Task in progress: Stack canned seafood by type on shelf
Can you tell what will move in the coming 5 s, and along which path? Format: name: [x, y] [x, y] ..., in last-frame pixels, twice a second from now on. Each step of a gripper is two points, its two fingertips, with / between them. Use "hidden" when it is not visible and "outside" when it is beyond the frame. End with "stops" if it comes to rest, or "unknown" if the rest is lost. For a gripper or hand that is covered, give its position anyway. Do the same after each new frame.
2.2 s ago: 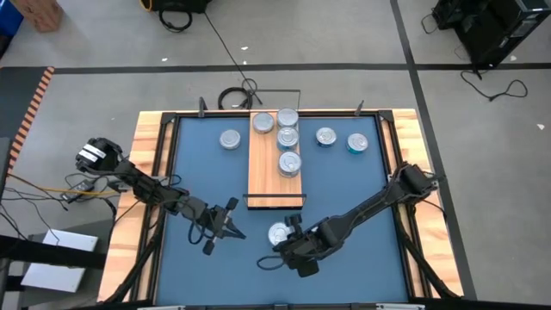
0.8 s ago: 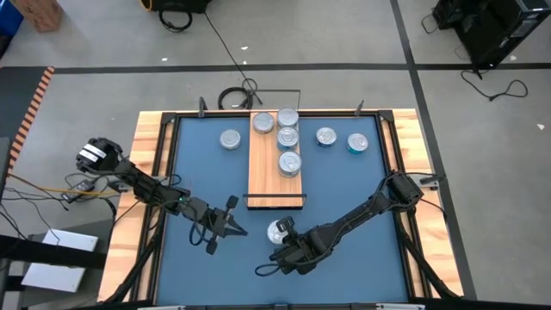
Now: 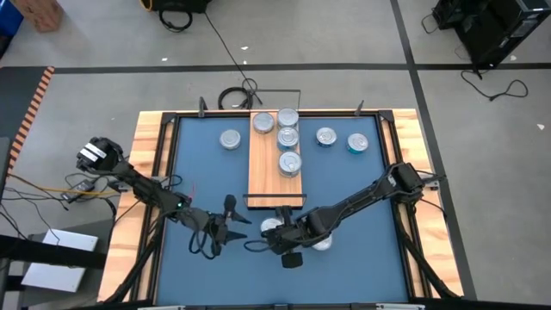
silver can with teal and orange label: [272, 229] [263, 227] [260, 229] [257, 231] [252, 213] [246, 191] [241, 168] [244, 154] [249, 146] [256, 148] [260, 151]
robot's left gripper: [251, 224]/[247, 237] [255, 226]/[250, 240] [255, 223]/[251, 236] [254, 227]/[251, 234] [252, 227]/[250, 234] [241, 205]/[241, 211] [233, 164]/[234, 172] [238, 150]/[239, 158] [244, 142]/[245, 150] [256, 145]/[256, 153] [257, 146]/[257, 156]
robot's right gripper: [275, 238]/[275, 238] [266, 236]/[266, 236] [262, 236]/[262, 236] [261, 237]/[261, 237] [266, 243]/[266, 241] [277, 250]/[276, 249] [278, 246]/[278, 246] [282, 243]/[282, 243] [287, 242]/[287, 242] stops

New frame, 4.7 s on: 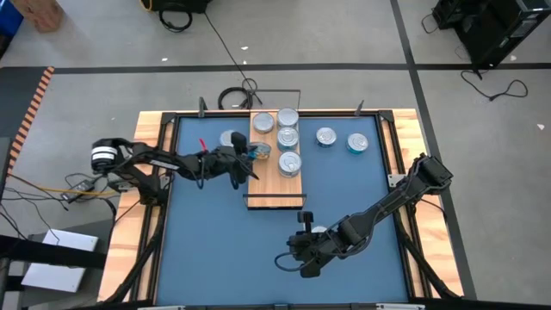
robot's left gripper: [257, 147]/[257, 154] [257, 144]/[257, 156] [254, 142]/[255, 154] [250, 141]/[251, 151] [250, 140]/[251, 149] [250, 147]/[250, 147] [250, 145]/[250, 146] [239, 142]/[239, 142] [237, 146]/[237, 147] [238, 148]/[238, 148] [238, 151]/[238, 151]
robot's right gripper: [288, 244]/[288, 244] [288, 244]/[288, 244] [289, 246]/[289, 246] [289, 247]/[289, 247] [289, 248]/[289, 248] [291, 249]/[291, 249] [291, 249]/[291, 249] [295, 246]/[295, 246] [299, 213]/[299, 213] [320, 146]/[320, 145] [322, 147]/[324, 141]

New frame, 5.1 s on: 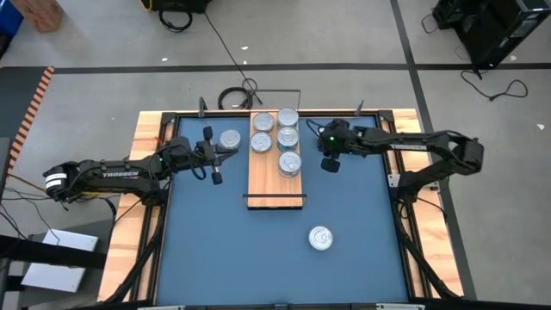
silver can with blue label: hidden hidden hidden hidden [315, 142] [289, 144] [264, 152] hidden hidden [259, 161] [259, 163]
robot's right gripper: [322, 148]/[324, 141] [323, 148]/[325, 142] [325, 145]/[325, 144] [322, 149]/[322, 149] [318, 151]/[318, 151] [291, 153]/[291, 153] [263, 162]/[263, 162] [260, 162]/[260, 162] [261, 164]/[261, 164] stops

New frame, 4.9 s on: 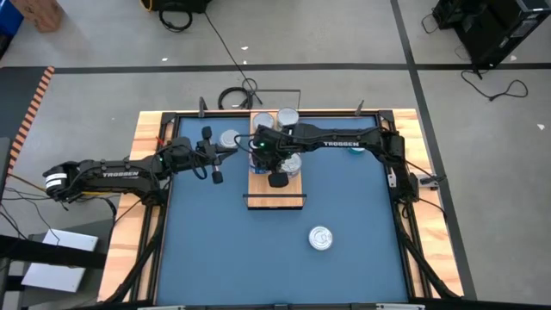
robot's left gripper: [238, 150]/[238, 150] [238, 150]/[238, 150] [239, 154]/[239, 154] [246, 157]/[246, 157] [247, 157]/[247, 157] [247, 158]/[247, 158] [247, 159]/[247, 159] [246, 158]/[246, 158] [248, 159]/[249, 159] [252, 163]/[252, 163] [247, 146]/[247, 146]
robot's right gripper: [262, 168]/[262, 168] [262, 171]/[262, 171] [261, 171]/[261, 171] [261, 171]/[261, 171] [262, 171]/[262, 171] [260, 168]/[260, 167] [261, 168]/[261, 167] [268, 153]/[268, 153] [286, 158]/[286, 158] [298, 170]/[298, 170] [301, 169]/[301, 169]

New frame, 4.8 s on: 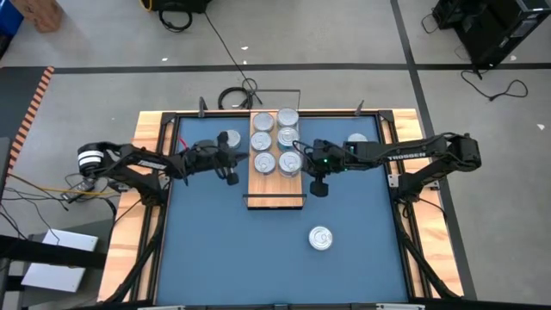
robot's left gripper: [250, 156]/[250, 156] [248, 142]/[248, 142] [252, 143]/[252, 143] [250, 145]/[250, 145] [254, 156]/[254, 156] [258, 161]/[258, 161] [260, 164]/[260, 164] [259, 166]/[259, 166] [257, 166]/[257, 166] [253, 152]/[253, 152] [247, 157]/[247, 157]
robot's right gripper: [302, 171]/[302, 171] [301, 166]/[301, 166] [304, 159]/[304, 159] [304, 151]/[304, 151] [305, 164]/[305, 164] [302, 167]/[302, 167] [302, 167]/[302, 167] [304, 168]/[304, 168] [304, 169]/[304, 169] [305, 160]/[305, 160] [315, 180]/[315, 180]

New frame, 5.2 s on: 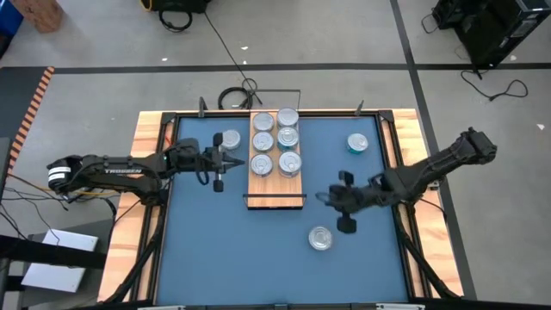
silver pull-tab can: [320, 238] [320, 238] [312, 242] [294, 244] [280, 250] [277, 253] [276, 253] [271, 247] stops
robot's left gripper: [245, 162]/[245, 163] [244, 179]/[244, 180] [241, 203]/[240, 203] [236, 226]/[236, 226] [244, 239]/[244, 240] [251, 250]/[251, 250] [251, 251]/[251, 252] [261, 254]/[260, 257] [266, 249]/[263, 254] [263, 251]/[263, 251] [267, 261]/[267, 261]
robot's right gripper: [325, 205]/[325, 204] [340, 230]/[340, 230] [328, 238]/[328, 238] [306, 240]/[306, 240] [289, 243]/[289, 243] [292, 250]/[292, 250] [292, 270]/[292, 270] [279, 261]/[279, 261] [279, 265]/[279, 265] [281, 270]/[281, 269] [289, 273]/[287, 262]

